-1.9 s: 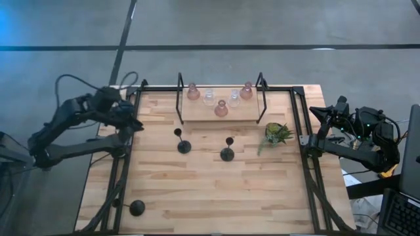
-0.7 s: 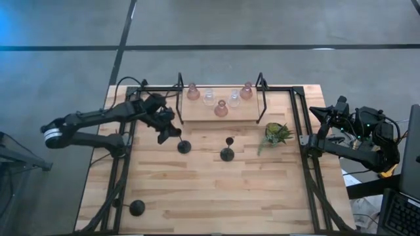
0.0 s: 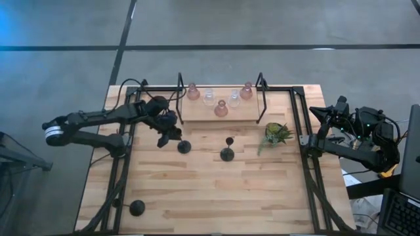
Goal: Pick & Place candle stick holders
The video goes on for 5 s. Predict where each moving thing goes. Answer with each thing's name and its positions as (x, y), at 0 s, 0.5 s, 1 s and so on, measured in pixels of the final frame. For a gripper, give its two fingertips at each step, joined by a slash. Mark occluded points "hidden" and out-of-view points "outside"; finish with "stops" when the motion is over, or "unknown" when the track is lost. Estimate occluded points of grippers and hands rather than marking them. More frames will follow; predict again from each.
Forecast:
black candlestick holder: (182, 142) (184, 142) (192, 116) (195, 106) (191, 106) stops
robot's left gripper: (183, 134)/(182, 138) (186, 133)/(185, 133) (190, 106)/(191, 107) (196, 97)/(197, 97) (189, 93)/(189, 94) (188, 96)/(188, 96) (188, 94)/(188, 94) (190, 94)/(190, 95) (190, 96)/(191, 97) (190, 96)/(194, 99) (185, 97)/(189, 101)

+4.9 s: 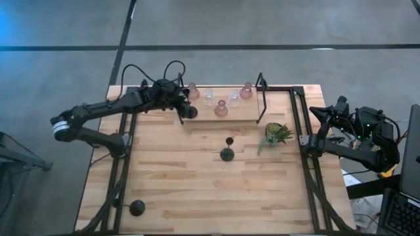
robot's left gripper: (186, 96)/(191, 100) (174, 101)/(179, 105) (162, 107)/(166, 111) (159, 122)/(159, 127) (167, 127)/(163, 134) (135, 161)/(130, 165) (108, 169)/(102, 172) (112, 173)/(107, 176) (117, 172)/(112, 175) (131, 160)/(128, 164) (133, 155)/(131, 157)

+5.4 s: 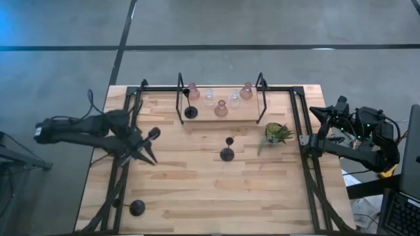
robot's left gripper: (155, 162)/(153, 164) (143, 172)/(141, 174) (125, 171)/(123, 173) (127, 176)/(125, 177) (126, 184)/(124, 185) (124, 196)/(122, 197) (118, 202)/(116, 203) (123, 202)/(116, 204) (127, 205)/(118, 207) (127, 210)/(119, 212) (123, 212)/(123, 212)

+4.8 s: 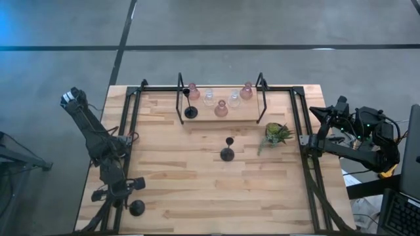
tall black candlestick holder: (130, 206) (140, 204) (175, 172) (217, 113) (228, 79) (228, 65) (227, 67) (223, 74) (222, 81) stops
robot's left gripper: (125, 211)/(121, 212) (131, 210)/(130, 210) (177, 159)/(176, 160) (214, 101)/(214, 102) (229, 62)/(229, 63) (227, 48)/(228, 48) (229, 52)/(230, 53) (226, 60)/(226, 60) (228, 67)/(228, 68) stops

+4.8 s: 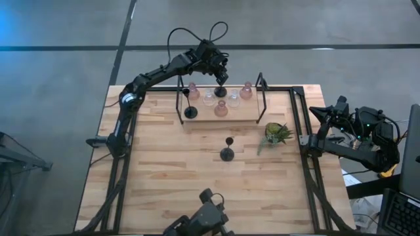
robot's left gripper: (226, 68)/(226, 68) (227, 68)/(228, 68) (226, 68)/(227, 69) (225, 70)/(226, 72) (223, 73)/(226, 78) (216, 72)/(220, 77) (193, 56)/(196, 62) (158, 83)/(158, 83) (129, 99)/(129, 99) (121, 108)/(121, 108) (129, 108)/(129, 108)
robot's right gripper: (309, 108)/(309, 108) (309, 108)/(309, 108) (309, 108)/(309, 108) (309, 108)/(309, 108) (309, 108)/(309, 108) (309, 108)/(309, 108) (309, 108)/(309, 108) (310, 106)/(310, 106) (311, 104)/(311, 104) (311, 104)/(311, 104) (318, 94)/(318, 94)

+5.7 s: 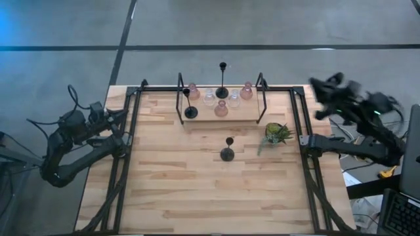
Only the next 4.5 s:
short black candlestick holder: (228, 150) (228, 150) (228, 150) (228, 150) (228, 150) (228, 150) (228, 149) (232, 131) (243, 108) (246, 103)
robot's right gripper: (313, 78)/(313, 78) (276, 109)/(277, 109) (253, 123)/(255, 118) (243, 139)/(244, 133) (236, 146)/(237, 140) (230, 146)/(231, 140) (224, 145)/(225, 143) (232, 121)/(232, 121) (245, 96)/(245, 96) (246, 94)/(246, 94)

